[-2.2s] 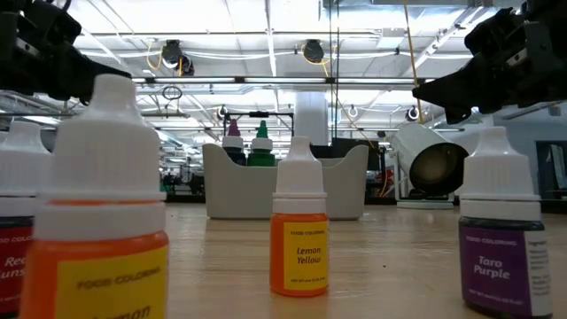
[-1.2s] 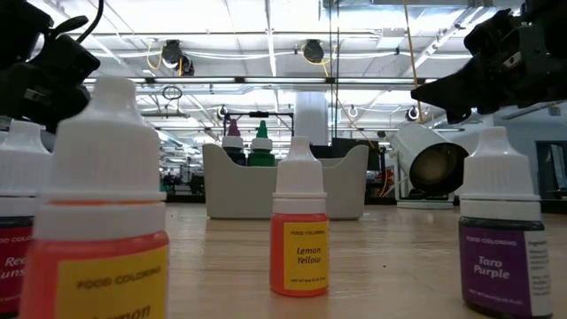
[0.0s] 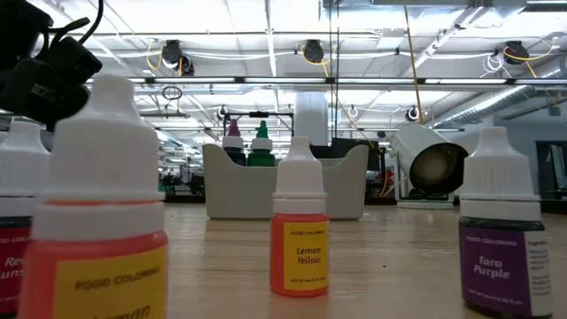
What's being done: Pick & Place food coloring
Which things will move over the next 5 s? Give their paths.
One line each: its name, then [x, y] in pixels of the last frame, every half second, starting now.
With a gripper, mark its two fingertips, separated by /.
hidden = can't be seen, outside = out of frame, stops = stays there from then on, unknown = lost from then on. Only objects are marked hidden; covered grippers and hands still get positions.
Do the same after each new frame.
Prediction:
robot's left gripper: [136, 133]/[133, 132] [136, 133]/[133, 132] [136, 133]/[133, 132] [136, 133]/[133, 132] [136, 133]/[133, 132] [136, 133]/[133, 132] [136, 133]/[133, 132] [136, 133]/[133, 132] [137, 129]/[134, 129] [141, 119]/[138, 118] [140, 120]/[138, 119]
robot's right gripper: outside outside outside outside outside outside outside [307, 90]/[308, 90] [305, 143]/[306, 143] [319, 164]/[320, 164] [320, 165]/[321, 164]

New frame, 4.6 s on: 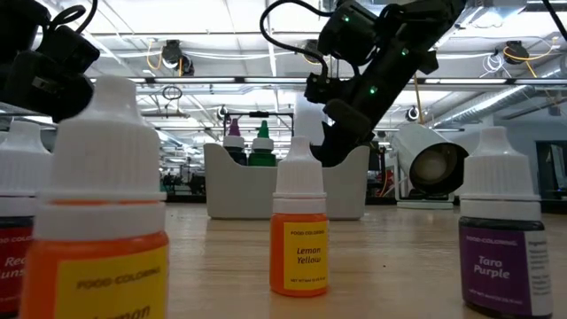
robot's left gripper: [141, 119]/[138, 118] [140, 120]/[138, 119] [141, 119]/[138, 118] [141, 119]/[138, 118] [141, 119]/[138, 118] [142, 120]/[140, 119] [142, 121]/[140, 120] [143, 122]/[141, 121] [142, 134]/[140, 133] [108, 78]/[107, 77] outside
robot's right gripper: [319, 164]/[320, 164] [320, 165]/[321, 165] [320, 166]/[322, 166] [322, 167]/[323, 167] [320, 166]/[322, 165] [335, 44]/[332, 50] [401, 52]/[401, 52] [430, 58]/[430, 59] stops

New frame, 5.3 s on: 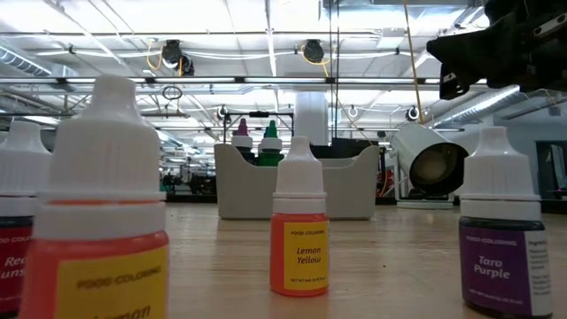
small dark food coloring bottle: hidden hidden hidden hidden hidden hidden hidden hidden [155, 74] [261, 23] [329, 127]
robot's left gripper: outside outside outside outside outside outside outside outside [148, 65]/[146, 62] [271, 16]/[272, 12] [332, 127]/[335, 127]
robot's right gripper: [433, 58]/[433, 58] [433, 64]/[433, 64] [433, 67]/[433, 67] [434, 72]/[434, 72] [434, 74]/[434, 74] [434, 77]/[434, 77] [434, 78]/[434, 78] [434, 78]/[434, 78] [434, 78]/[434, 78] [419, 90]/[419, 90] [413, 91]/[413, 91]

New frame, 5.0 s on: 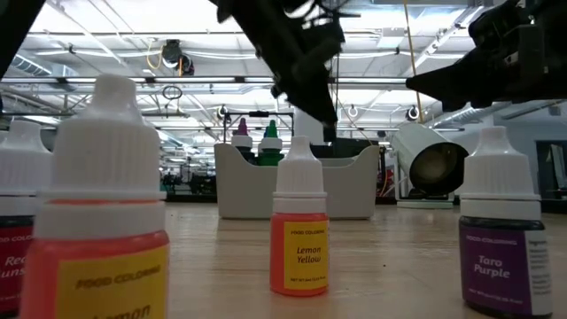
small dark food coloring bottle: [329, 126] [337, 149] hidden hidden hidden hidden hidden hidden hidden hidden hidden
robot's left gripper: [331, 122]/[334, 122] [340, 148]/[343, 148] [338, 155]/[341, 156] [335, 164]/[338, 165] [338, 179]/[341, 181] [340, 182]/[343, 184] [346, 123]/[353, 123] outside [162, 53]/[162, 53] [142, 78]/[142, 78] [139, 81]/[138, 80]
robot's right gripper: [413, 91]/[413, 91] [412, 78]/[412, 78] [412, 74]/[412, 74] [412, 74]/[412, 74] [411, 74]/[411, 74] [411, 76]/[411, 76] [411, 76]/[411, 76] [412, 82]/[412, 82] [411, 81]/[411, 81] [411, 80]/[411, 80] [392, 70]/[392, 70]

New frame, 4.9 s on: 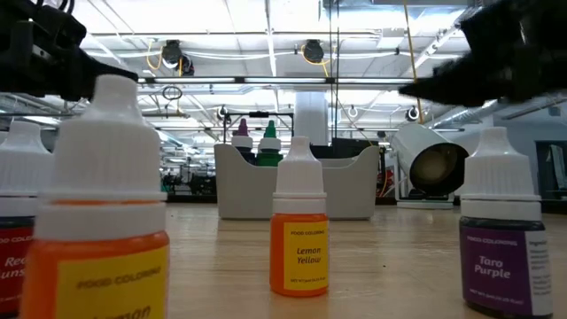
taro purple food coloring bottle: [501, 225] [501, 225] [501, 225] [501, 225] [501, 225] [500, 223] [491, 212] [400, 105] [334, 65] [322, 115] [315, 144]
robot's left gripper: [138, 79]/[137, 79] [141, 87]/[138, 85] [141, 88]/[138, 85] [141, 89]/[138, 87] [141, 89]/[138, 87] [141, 89]/[138, 87] [141, 89]/[139, 88] [141, 90]/[139, 88] [141, 90]/[139, 88] [141, 91]/[138, 88] [142, 102]/[140, 100]
robot's right gripper: [399, 78]/[399, 78] outside [404, 58]/[398, 60] [527, 7]/[417, 57] [554, 142]/[434, 151] [518, 161]/[427, 167] [489, 205]/[452, 203] [374, 44]/[364, 50] [321, 89]/[323, 87] [300, 137]/[302, 136] [297, 154]/[299, 153]

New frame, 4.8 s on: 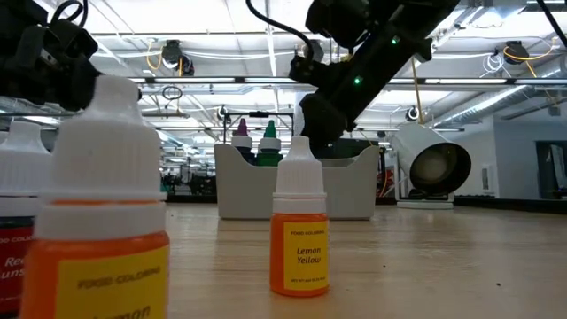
robot's left gripper: [141, 99]/[139, 97] [143, 101]/[141, 99] [144, 101]/[142, 99] [145, 101]/[143, 99] [145, 102]/[144, 99] [145, 102]/[144, 100] [145, 103]/[143, 100] [145, 102]/[143, 100] [144, 105]/[143, 102] [141, 48]/[140, 48] outside
robot's right gripper: [299, 149]/[301, 147] [302, 164]/[304, 163] [299, 164]/[301, 163] [300, 171]/[302, 171] [296, 178]/[300, 177] [296, 160]/[299, 158] [353, 72]/[352, 74] [414, 61]/[414, 62] [424, 63]/[424, 63] [424, 64]/[424, 64] [424, 58]/[424, 58]

